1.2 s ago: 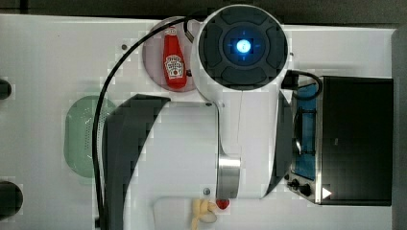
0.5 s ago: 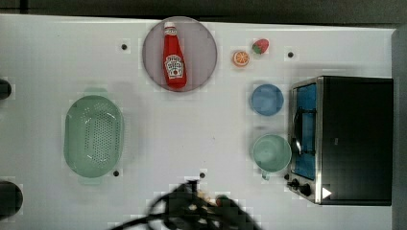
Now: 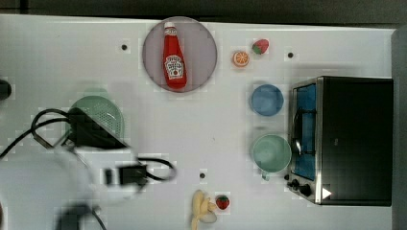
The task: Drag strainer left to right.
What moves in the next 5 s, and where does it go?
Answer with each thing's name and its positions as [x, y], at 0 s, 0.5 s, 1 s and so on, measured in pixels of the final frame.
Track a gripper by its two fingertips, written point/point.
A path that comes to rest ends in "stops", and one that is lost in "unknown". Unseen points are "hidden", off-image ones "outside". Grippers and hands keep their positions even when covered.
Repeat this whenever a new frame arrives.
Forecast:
green oval strainer: [94, 136] [94, 136] [94, 136] [94, 136] [94, 136] [100, 137] [119, 136] [146, 135] [169, 135] [186, 136] [204, 134]
gripper: [138, 171]/[104, 143] [103, 164]/[83, 138] [94, 165]/[85, 138] [101, 164]/[98, 138] [113, 154]/[111, 129] [123, 151]/[122, 125] [137, 156]/[138, 131] [165, 147]/[167, 122] [185, 152]/[187, 126] [202, 150]/[203, 124] [220, 146]/[220, 120]

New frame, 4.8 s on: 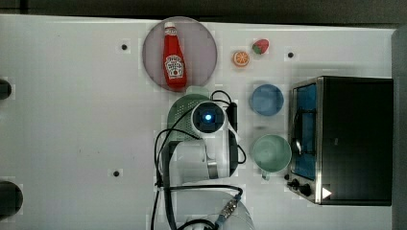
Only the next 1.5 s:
green oval strainer: [196, 134] [216, 133] [224, 136] [225, 137]
gripper: [212, 145]/[213, 119] [233, 144]/[234, 118] [236, 150]/[236, 125] [242, 145]/[233, 120]

